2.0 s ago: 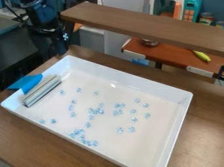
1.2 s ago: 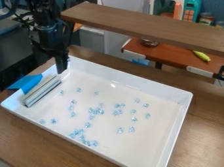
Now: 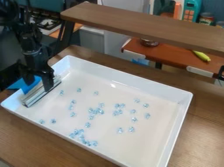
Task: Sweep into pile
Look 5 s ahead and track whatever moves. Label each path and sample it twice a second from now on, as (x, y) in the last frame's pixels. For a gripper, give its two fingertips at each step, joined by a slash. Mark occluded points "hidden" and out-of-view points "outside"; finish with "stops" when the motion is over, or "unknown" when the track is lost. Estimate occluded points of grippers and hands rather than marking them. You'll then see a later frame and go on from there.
silver metal bar: (42, 91) (42, 91) (42, 91) (43, 93) (50, 100) (84, 113) (112, 123) (127, 128) (146, 136) (107, 92) (79, 78)
blue glass beads: (98, 117) (98, 117) (98, 117) (98, 117) (98, 117) (102, 119) (113, 123) (124, 127) (134, 132) stops
black robot gripper: (29, 85)/(48, 91) (33, 87)/(50, 93) (34, 87)/(49, 92) (36, 90)/(46, 94) (44, 96)/(54, 99) (77, 107)/(87, 110) (107, 117)/(118, 120) (122, 123)/(134, 126) (139, 131)/(151, 134) (100, 90)/(110, 92) (71, 77)/(81, 79)

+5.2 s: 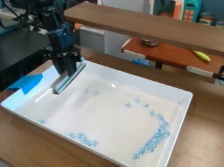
silver metal bar: (69, 76) (66, 85) (76, 91) (90, 97) (115, 105) (134, 112) (139, 110) (92, 86) (50, 83) (45, 92) (47, 101)
blue glass beads: (135, 132) (135, 132) (135, 132) (135, 132) (137, 133) (138, 134) stops
black robot gripper: (61, 74)/(71, 76) (60, 82)/(69, 85) (71, 87)/(80, 90) (87, 93)/(96, 96) (111, 101)/(120, 105) (129, 107)/(139, 112) (132, 105)/(142, 110) (85, 83)/(95, 86) (43, 80)/(53, 84) (38, 89)/(47, 93) (41, 98)/(50, 102)

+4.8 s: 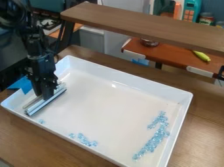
silver metal bar: (45, 99) (50, 105) (57, 109) (80, 119) (103, 129) (124, 135) (137, 137) (121, 127) (95, 114) (70, 102) (55, 94)
blue glass beads: (140, 135) (140, 135) (140, 136) (142, 136) (144, 137) (148, 139) (150, 140) stops
black robot gripper: (39, 96)/(48, 100) (44, 101)/(53, 106) (51, 106)/(60, 110) (74, 115)/(84, 119) (98, 124)/(109, 127) (119, 130)/(131, 133) (132, 131)/(144, 134) (115, 122)/(128, 125) (88, 111)/(102, 115) (61, 100)/(76, 104) (44, 93)/(60, 98)

